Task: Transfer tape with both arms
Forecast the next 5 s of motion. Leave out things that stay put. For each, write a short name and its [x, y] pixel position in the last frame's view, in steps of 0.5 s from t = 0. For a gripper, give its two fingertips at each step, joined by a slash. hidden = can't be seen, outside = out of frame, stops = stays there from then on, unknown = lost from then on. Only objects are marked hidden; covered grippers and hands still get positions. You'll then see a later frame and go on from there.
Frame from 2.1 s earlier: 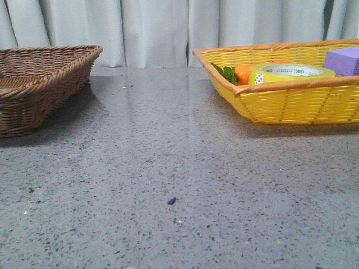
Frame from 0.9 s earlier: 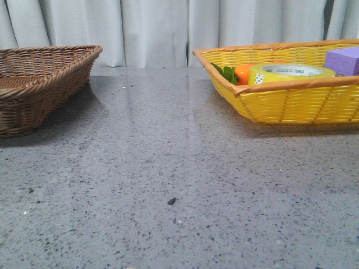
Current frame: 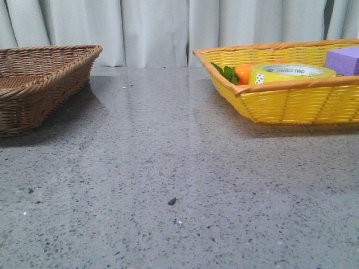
yellow tape roll: [292, 87] [292, 87] [292, 87] [292, 88] [293, 88] [298, 85] [222, 42] [156, 39] [144, 93] [140, 106] [140, 106]
right gripper: outside outside outside outside [245, 91]/[279, 89] [254, 89]/[272, 86] [175, 44]/[189, 42] [109, 46]/[123, 44] [100, 100]/[119, 97] [98, 100]/[120, 96] outside

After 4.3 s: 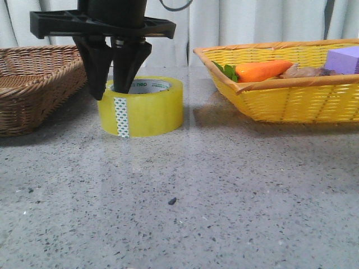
yellow tape roll: [140, 106] [140, 106] [139, 106] [138, 99] [130, 61] [122, 23] [101, 12] [62, 41] [24, 70] [0, 87] [0, 87]
left gripper: outside outside outside [146, 75]/[174, 80] outside outside outside outside outside [0, 20]/[22, 27] outside

